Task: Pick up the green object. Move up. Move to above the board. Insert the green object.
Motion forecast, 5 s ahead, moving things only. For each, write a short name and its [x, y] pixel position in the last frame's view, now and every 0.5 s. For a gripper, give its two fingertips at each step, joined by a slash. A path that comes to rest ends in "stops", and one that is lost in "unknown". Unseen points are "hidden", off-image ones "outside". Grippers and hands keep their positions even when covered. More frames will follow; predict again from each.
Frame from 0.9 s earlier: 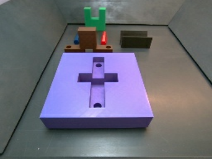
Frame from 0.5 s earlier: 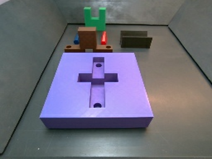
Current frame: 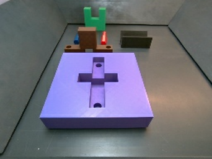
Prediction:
green U-shaped block: [95, 19] [95, 19] [95, 19] [95, 19] [95, 19] [97, 19] [97, 19] [97, 17] [97, 11] hidden hidden
gripper: outside [113, 2]/[95, 2] [115, 8]/[97, 8] [114, 13]/[97, 12] [114, 15]/[97, 14] [109, 14]/[101, 14] [109, 14]/[101, 14] [109, 15]/[101, 14] [108, 5]/[100, 5] outside outside

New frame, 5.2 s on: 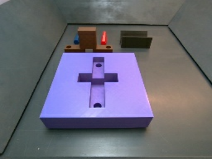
green U-shaped block: hidden hidden hidden [95, 2] [98, 15] [98, 39] [99, 53] [98, 60] [97, 61] [97, 61] [97, 64]
gripper: outside outside outside outside [129, 1]/[108, 2] [125, 34]/[107, 34] [123, 46]/[106, 46] [122, 53]/[105, 54] [121, 53]/[105, 54] [121, 52]/[105, 53] [119, 55]/[102, 55]

